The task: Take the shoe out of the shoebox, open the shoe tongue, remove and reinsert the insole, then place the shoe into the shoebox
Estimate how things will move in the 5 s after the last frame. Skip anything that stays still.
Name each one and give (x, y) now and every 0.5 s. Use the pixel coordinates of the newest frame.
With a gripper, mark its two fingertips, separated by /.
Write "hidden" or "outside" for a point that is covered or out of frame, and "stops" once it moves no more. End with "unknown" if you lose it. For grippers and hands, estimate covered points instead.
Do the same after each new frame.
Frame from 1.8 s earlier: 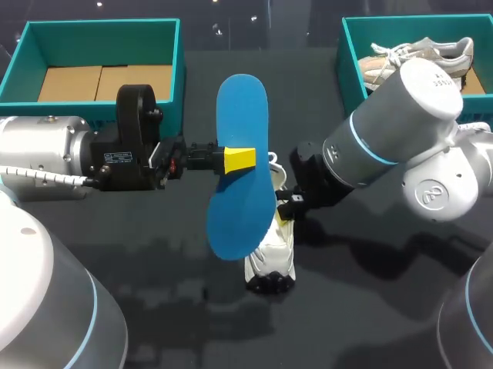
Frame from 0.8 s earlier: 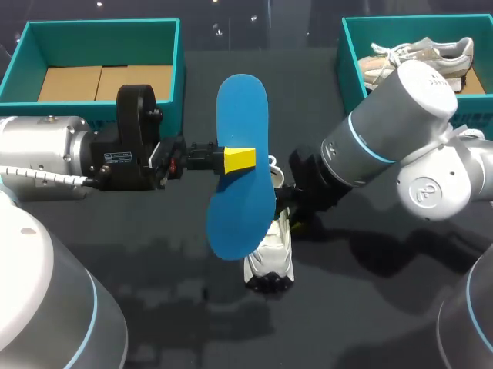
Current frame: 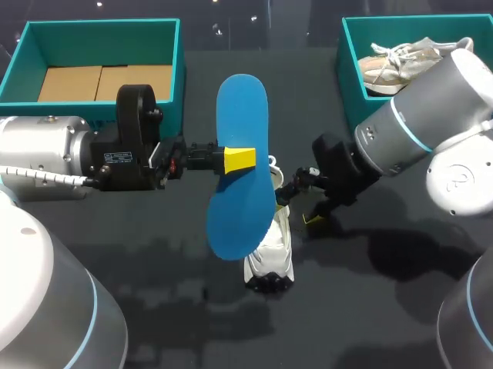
blue and black insole: (241, 168) (241, 168) (241, 168) (241, 156) (237, 142) (235, 140) (236, 142) (236, 145) (237, 153) (243, 151) (250, 147)
robot's left gripper: (255, 155)/(255, 156) (255, 155)/(255, 156) (255, 155)/(255, 156) (253, 148)/(253, 149) (247, 139)/(247, 142) (249, 144)/(249, 147) (244, 160)/(244, 163) (244, 151)/(244, 154) (245, 163)/(245, 166) (250, 160)/(250, 163) (255, 154)/(255, 156)
robot's right gripper: (271, 211)/(301, 219) (273, 202)/(302, 210) (291, 195)/(316, 205) (292, 183)/(314, 194) (304, 167)/(321, 180) (305, 165)/(321, 180) (307, 145)/(318, 166) (307, 141)/(318, 162) (309, 134)/(317, 157) (300, 132)/(307, 158) (291, 127)/(299, 154)

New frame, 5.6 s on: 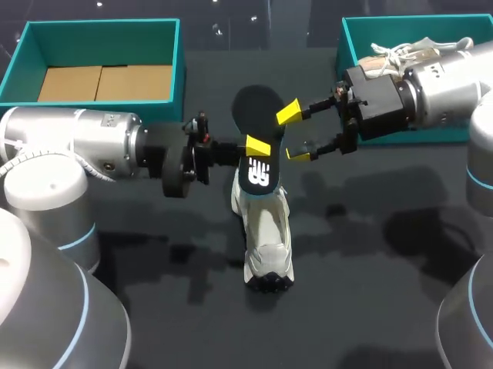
blue and black insole: (258, 141) (263, 141) (267, 141) (269, 143) (269, 140) (268, 145) (266, 153) (265, 158) (264, 161) (261, 165) (258, 166)
robot's left gripper: (269, 154)/(269, 156) (277, 151)/(277, 153) (279, 155)/(279, 156) (284, 156)/(283, 157) (284, 158)/(283, 159) (273, 145)/(273, 164) (227, 115)/(225, 157) (203, 107)/(197, 149) (199, 100)/(191, 143) (201, 83)/(181, 124) (201, 64)/(171, 100)
robot's right gripper: (277, 121)/(286, 152) (272, 122)/(279, 150) (268, 125)/(271, 143) (263, 129)/(264, 140) (262, 134)/(262, 136) (261, 137)/(261, 138) (260, 147)/(260, 149) (257, 151)/(257, 153) (257, 151)/(257, 153) (254, 158)/(254, 160) (251, 159)/(251, 161)

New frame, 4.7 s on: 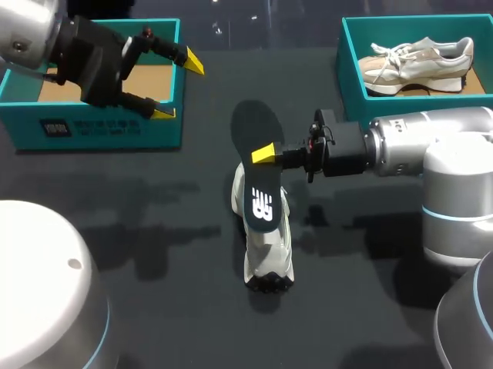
robot's left gripper: (201, 74)/(176, 113) (204, 63)/(170, 96) (207, 62)/(168, 92) (214, 58)/(174, 86) (247, 47)/(201, 69) (267, 53)/(216, 68) (273, 59)/(220, 71) (278, 64)/(224, 72) (279, 50)/(226, 64) (240, 44)/(190, 70) (208, 51)/(169, 85)

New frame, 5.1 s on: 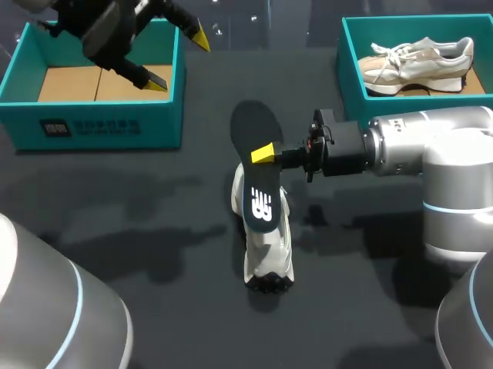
blue and black insole: (258, 166) (258, 166) (258, 166) (260, 164) (257, 160) (253, 152) (249, 151) (244, 149) (240, 149) (237, 148) (228, 149)
robot's left gripper: (206, 51)/(169, 87) (198, 67)/(173, 105) (192, 69)/(180, 109) (208, 82)/(198, 121) (219, 97)/(210, 133) (233, 109)/(227, 140) (243, 121)/(241, 138) (247, 124)/(245, 137) (249, 129)/(248, 133) (248, 127)/(247, 129) (236, 127)/(236, 130)
robot's right gripper: (251, 159)/(251, 160) (251, 159)/(251, 160) (251, 158)/(251, 160) (254, 158)/(254, 160) (249, 150)/(249, 152) (245, 143)/(245, 145) (240, 141)/(240, 143) (235, 140)/(235, 142) (232, 139)/(232, 141) (246, 136)/(244, 151) (292, 136)/(288, 159)

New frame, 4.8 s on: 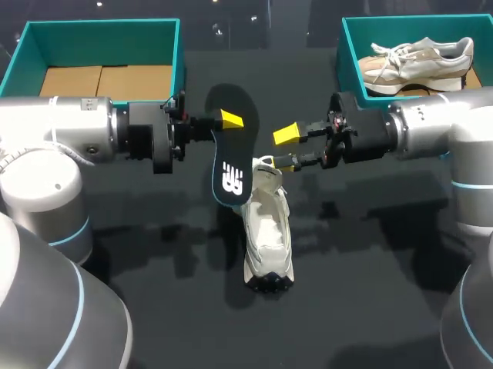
blue and black insole: (232, 146) (223, 152) (225, 161) (231, 179) (245, 211) (248, 223) (247, 226) (250, 238) (254, 238) (257, 237) (261, 233)
robot's left gripper: (242, 126)/(241, 128) (232, 131)/(232, 133) (226, 135)/(226, 138) (243, 155)/(242, 158) (254, 198)/(253, 201) (257, 209)/(256, 212) (257, 220)/(256, 223) (258, 232)/(258, 235) (262, 232)/(261, 235) (267, 236)/(267, 239) (274, 233)/(273, 236)
robot's right gripper: (274, 140)/(272, 162) (296, 144)/(293, 162) (311, 158)/(312, 161) (337, 183)/(335, 172) (342, 220)/(346, 194) (328, 229)/(336, 202) (319, 245)/(321, 208) (306, 250)/(307, 212) (303, 256)/(304, 217) stops

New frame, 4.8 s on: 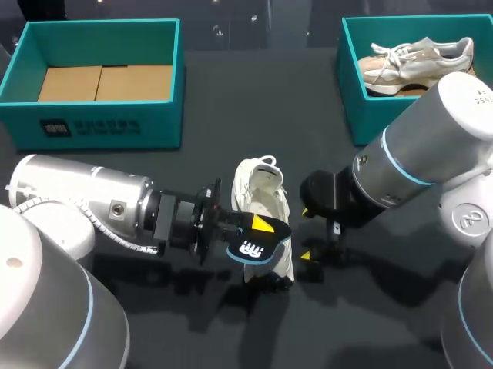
blue and black insole: (260, 234) (261, 232) (260, 231) (259, 232) (258, 232) (261, 230) (263, 231) (266, 231) (268, 229) (268, 225) (268, 220)
robot's left gripper: (273, 234)/(272, 237) (276, 235)/(276, 238) (276, 234)/(275, 237) (276, 238)/(276, 241) (273, 237)/(273, 240) (276, 235)/(276, 238) (276, 235)/(276, 238) (278, 233)/(278, 236) (279, 232)/(279, 235) (278, 227)/(278, 230) (276, 223)/(276, 226)

